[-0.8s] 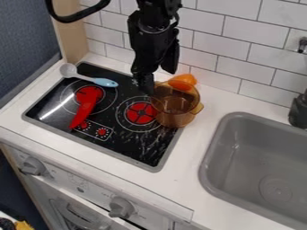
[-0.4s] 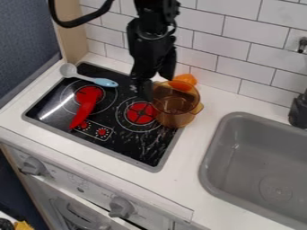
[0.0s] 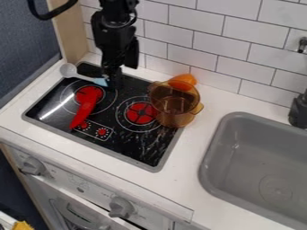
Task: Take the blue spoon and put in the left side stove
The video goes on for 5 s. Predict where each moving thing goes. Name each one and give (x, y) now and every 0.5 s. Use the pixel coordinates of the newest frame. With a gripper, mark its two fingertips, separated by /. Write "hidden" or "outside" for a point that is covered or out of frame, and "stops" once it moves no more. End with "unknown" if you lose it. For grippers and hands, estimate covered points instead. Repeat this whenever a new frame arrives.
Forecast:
spoon with blue handle: (88, 77) (88, 77) (88, 77) (87, 78) (93, 80) (109, 72) (126, 91) (126, 102) (114, 105) (101, 102) (87, 95)
red chili pepper: (85, 109) (85, 109) (85, 109) (85, 109) (85, 109) (85, 109) (85, 109) (85, 109) (78, 107) (67, 105) (51, 101)
black robot gripper: (115, 89)/(132, 69) (107, 90)/(119, 71) (104, 91)/(113, 76) (104, 89)/(110, 79) (110, 89)/(114, 80) (126, 82)/(131, 73) (141, 101)/(147, 93) (142, 113)/(147, 104) (130, 113)/(134, 104) (117, 107)/(121, 98) (103, 98)/(107, 90)

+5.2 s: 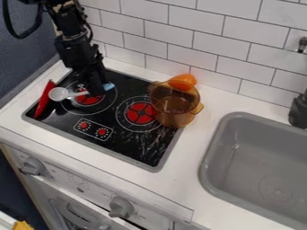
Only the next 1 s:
spoon with blue handle: (81, 93) (82, 95) (100, 96)
red chili pepper: (45, 98) (34, 96) (29, 96)
black robot gripper: (97, 95)/(101, 87) (99, 99)/(102, 91) (114, 106)/(119, 97)

